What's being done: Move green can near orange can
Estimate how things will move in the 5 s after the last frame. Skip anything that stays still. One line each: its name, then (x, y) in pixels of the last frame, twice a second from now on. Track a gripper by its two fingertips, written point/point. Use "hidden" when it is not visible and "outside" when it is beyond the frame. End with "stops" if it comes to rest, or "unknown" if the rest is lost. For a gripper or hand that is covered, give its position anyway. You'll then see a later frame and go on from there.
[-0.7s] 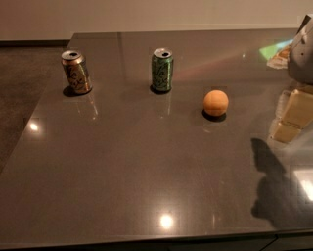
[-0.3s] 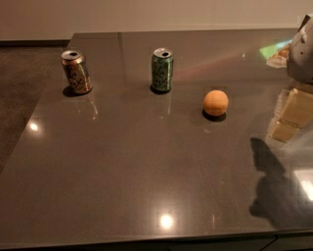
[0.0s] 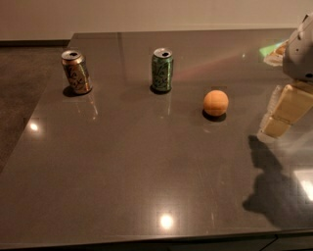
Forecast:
green soda can: (162, 70) (162, 70) (162, 70) (162, 70) (162, 70) (162, 70) (161, 70) (158, 68) (152, 62) (132, 56) (116, 60)
robot gripper: (263, 139)/(269, 111) (226, 113)/(234, 90) (194, 94)/(204, 74) (169, 82)/(180, 64) (157, 78)/(167, 61) (150, 75)/(159, 59) (149, 73)/(157, 60) (146, 68)/(153, 59) (141, 62)/(147, 53) (120, 56)/(127, 47) (104, 60)/(112, 51)

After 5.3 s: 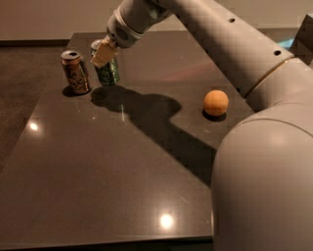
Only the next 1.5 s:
green soda can: (105, 63) (96, 69) (92, 74) (93, 76)
robot gripper: (93, 64)/(101, 54) (84, 71)/(92, 61) (80, 75)/(89, 65) (81, 84)/(90, 67)

